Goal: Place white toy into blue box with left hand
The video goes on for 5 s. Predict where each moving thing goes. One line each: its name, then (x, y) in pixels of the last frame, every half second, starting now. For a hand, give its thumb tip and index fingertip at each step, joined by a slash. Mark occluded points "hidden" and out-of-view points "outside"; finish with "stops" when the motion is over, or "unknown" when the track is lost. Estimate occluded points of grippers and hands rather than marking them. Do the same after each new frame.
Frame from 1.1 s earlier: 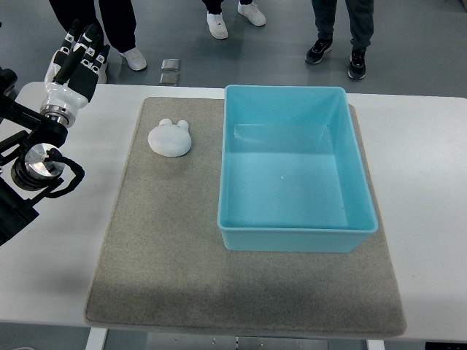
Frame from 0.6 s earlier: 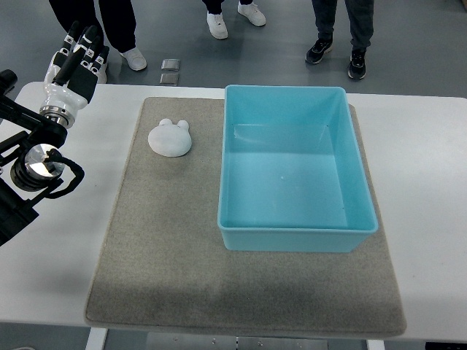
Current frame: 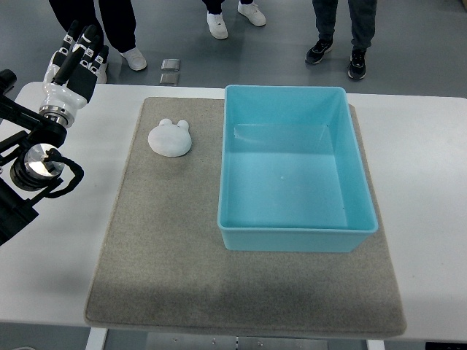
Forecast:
white bunny plush toy: (170, 139) (170, 139) (170, 139) (170, 139) (170, 139) (170, 139) (170, 139) (170, 139) (170, 139) (169, 128) (167, 98)
left robot hand: (93, 27)/(76, 22) (92, 31)/(75, 25) (89, 33)/(72, 28) (98, 31)/(80, 20) (164, 90)/(155, 36) (162, 130)/(178, 68) (156, 146)/(180, 91) (158, 150)/(180, 104) (159, 155)/(180, 117) (161, 143)/(175, 112) (161, 108)/(164, 77)

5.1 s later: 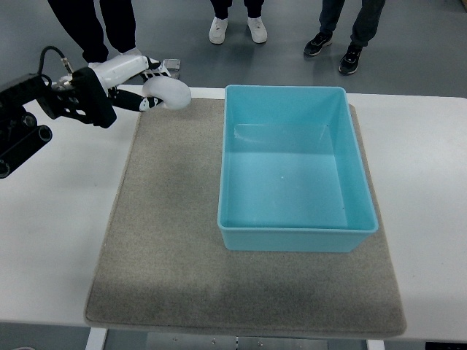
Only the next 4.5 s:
white bunny plush toy: (167, 92) (218, 131) (269, 171) (283, 189) (287, 202) (290, 209) stops
left robot hand: (161, 101)/(161, 70) (208, 138)/(219, 112) (255, 176)/(278, 155) (264, 166)/(289, 126) (262, 143)/(287, 76) (231, 107)/(245, 37) (153, 53)/(139, 13) (118, 40)/(96, 23) (114, 53)/(96, 49) (113, 52)/(95, 47)

